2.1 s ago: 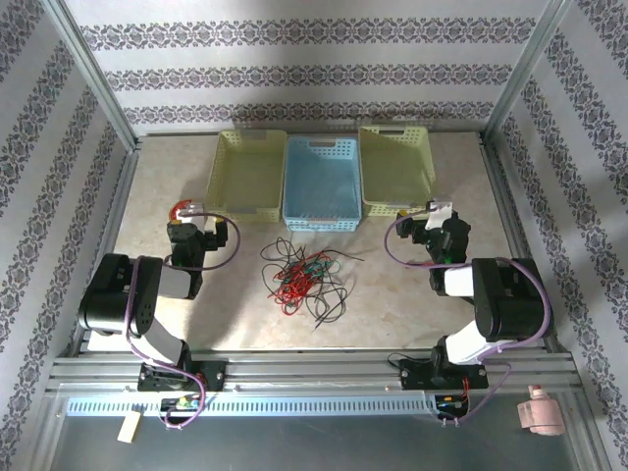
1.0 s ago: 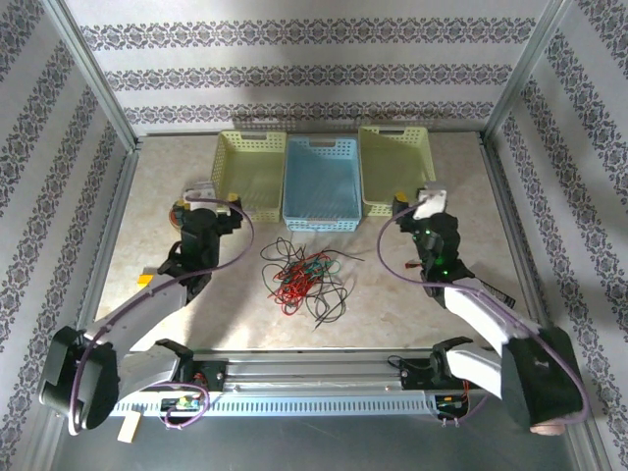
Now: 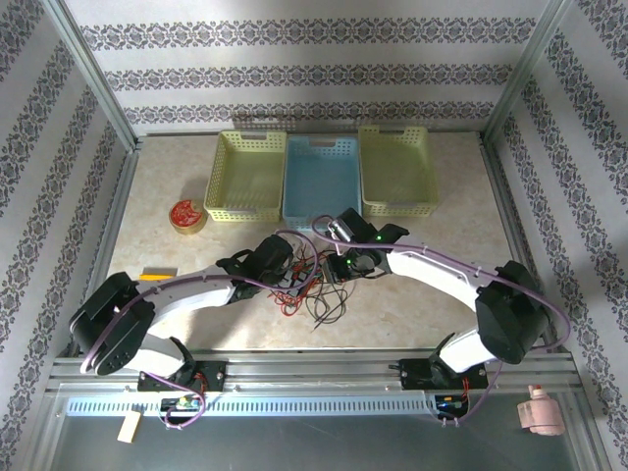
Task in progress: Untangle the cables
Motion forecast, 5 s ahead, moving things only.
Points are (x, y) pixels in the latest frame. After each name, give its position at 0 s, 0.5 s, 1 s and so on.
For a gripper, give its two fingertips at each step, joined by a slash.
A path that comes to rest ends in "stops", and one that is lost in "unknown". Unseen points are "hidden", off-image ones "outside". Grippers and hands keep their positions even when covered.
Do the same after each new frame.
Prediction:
black cable: (325, 291) (326, 286) (331, 269) (361, 214) (415, 162) (404, 175) (396, 184) stops
robot's left gripper: (274, 261)/(303, 278) (278, 266)/(303, 279) (284, 267)/(303, 277) (283, 266)/(304, 276) (280, 258)/(304, 269) (280, 252)/(306, 262) (269, 242)/(299, 249) (265, 247)/(294, 252) (268, 250)/(297, 255) stops
robot's right gripper: (329, 275)/(339, 273) (327, 271)/(327, 271) (338, 237)/(338, 237) (389, 168)/(389, 168) (435, 115)/(435, 115) (413, 131)/(413, 131) (400, 159)/(419, 166) (314, 257)/(330, 247) (322, 288)/(335, 281) (329, 274)/(329, 274) (329, 278)/(342, 271)

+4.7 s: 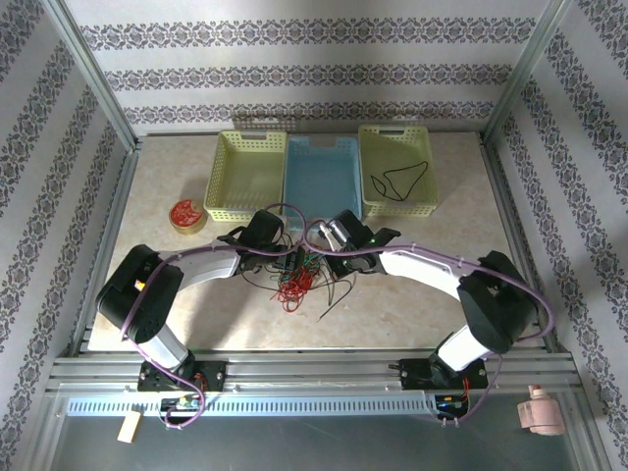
black cable: (322, 282) (322, 282) (326, 280) (332, 277) (342, 266) (356, 255) (371, 252) (354, 273) (326, 302) (325, 297) (334, 290)
robot's left gripper: (271, 252)/(298, 257) (271, 252)/(300, 260) (277, 262)/(303, 273) (277, 265)/(302, 274) (277, 262)/(302, 270) stops
robot's right gripper: (331, 265)/(332, 265) (335, 289)/(352, 280) (344, 290)/(359, 283) (347, 285)/(347, 285) (375, 248)/(375, 248) (411, 237)/(411, 237) (462, 230)/(463, 230) (384, 243)/(384, 243) (335, 287)/(337, 286) (334, 281)/(338, 278) (358, 264)/(358, 264)

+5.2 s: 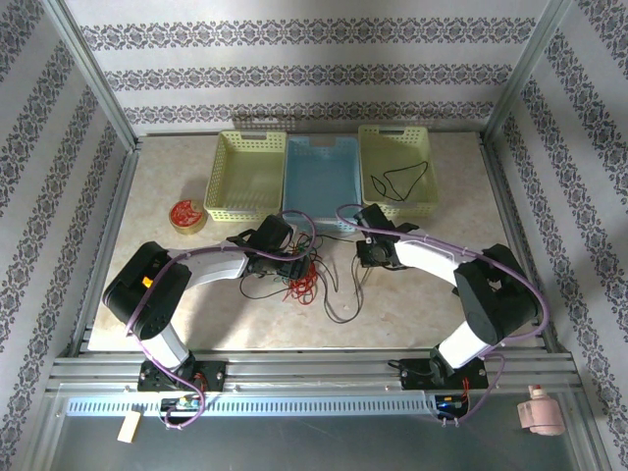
black cable: (339, 287) (339, 289) (338, 292) (330, 293) (341, 286) (377, 192) (412, 98) (398, 142) (387, 177) stops
robot's right gripper: (367, 256)/(372, 256) (346, 275)/(365, 270) (332, 305)/(359, 293) (334, 307)/(347, 298) (357, 274)/(358, 274) (400, 163)/(400, 163) (427, 77)/(427, 77) (405, 124)/(405, 124) (391, 170)/(401, 171) (362, 192)/(384, 190) (324, 283)/(342, 274)

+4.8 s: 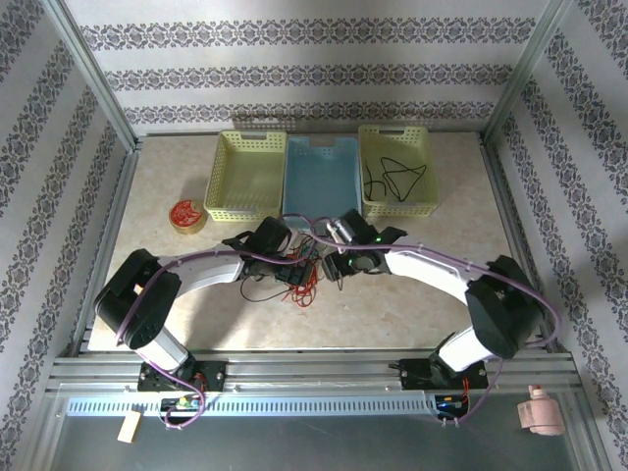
black cable: (313, 259) (313, 259) (318, 251) (328, 241) (353, 217) (363, 153) (383, 49) (387, 97) (391, 145) (390, 154) (389, 162)
black cable: (312, 243) (310, 243) (309, 243) (308, 243) (309, 242) (317, 234) (337, 232) stops
green cable: (299, 263) (300, 262) (300, 262) (300, 262) (302, 261) (307, 259) (320, 257) stops
robot's left gripper: (276, 262)/(305, 274) (271, 257)/(300, 265) (271, 254)/(301, 259) (289, 242)/(315, 246) (284, 215)/(305, 214) (262, 245)/(290, 246) (272, 259)/(301, 266) (276, 267)/(304, 277) (276, 269)/(304, 280) (276, 267)/(305, 278) (274, 264)/(304, 275)
robot's right gripper: (329, 268)/(348, 260) (325, 278)/(339, 271) (344, 266)/(344, 266) (381, 234)/(381, 234) (409, 214)/(410, 214) (429, 105)/(429, 105) (417, 8)/(418, 8) (417, 34)/(417, 34) (423, 113)/(424, 113) (418, 164)/(418, 164) (402, 170)/(423, 178)

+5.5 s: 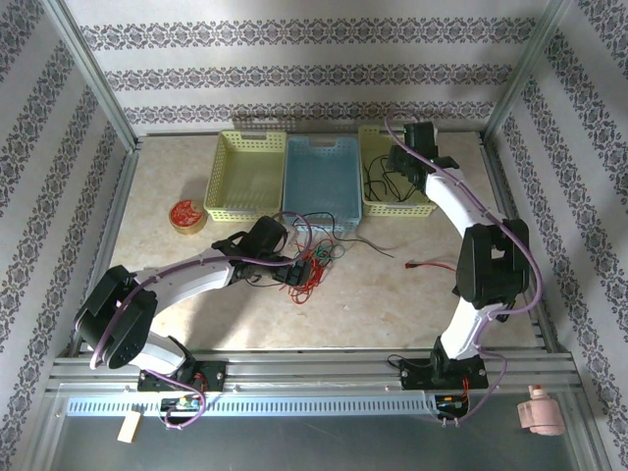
black cable: (337, 232) (338, 232) (340, 232) (341, 232) (341, 234) (339, 235) (339, 236) (339, 237) (336, 221) (364, 186) (386, 168)
robot's left gripper: (275, 261)/(304, 273) (277, 261)/(306, 273) (280, 259)/(309, 270) (281, 260)/(310, 272) (281, 260)/(310, 272) (282, 260)/(310, 273) (281, 261)/(310, 274) (282, 263)/(311, 276) (286, 259)/(313, 272) (287, 263)/(311, 275) (283, 237)/(312, 246)
robot's right gripper: (397, 158)/(420, 164) (335, 202)/(352, 200) (321, 214)/(335, 210) (321, 216)/(331, 213) (320, 216)/(332, 213) (330, 232)/(341, 229) (329, 238)/(338, 237) (331, 235)/(332, 235) (332, 221)/(332, 221) (356, 170)/(356, 170) (402, 135)/(403, 135)

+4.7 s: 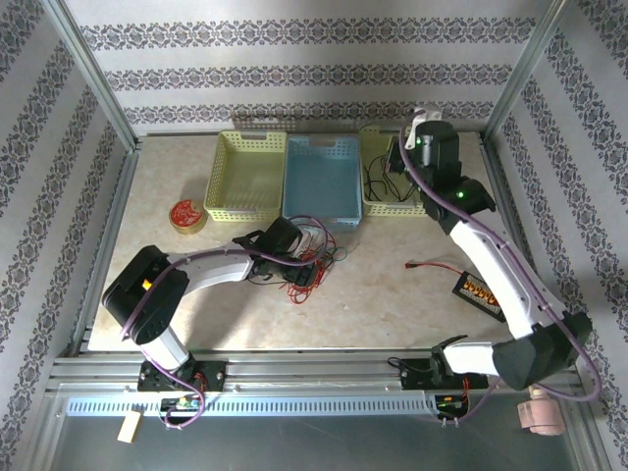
black cable: (275, 271) (275, 271) (275, 271) (275, 271) (275, 270) (276, 267) (289, 249) (303, 228) (317, 208) (354, 155) (385, 110)
robot's left gripper: (285, 262)/(311, 274) (265, 223)/(297, 226) (246, 235)/(278, 234) (209, 250)/(239, 235) (200, 260)/(228, 242) (206, 264)/(234, 247) (244, 254)/(272, 246) (273, 267)/(299, 270) (278, 268)/(304, 272) stops
robot's right gripper: (394, 141)/(394, 141) (398, 144)/(399, 144) (386, 157)/(402, 164) (276, 258)/(289, 246) (265, 294)/(273, 276) (275, 280)/(275, 280) (288, 233)/(288, 233) (304, 203)/(304, 203) (323, 182)/(323, 182) (358, 133)/(359, 133) (412, 90)/(412, 90)

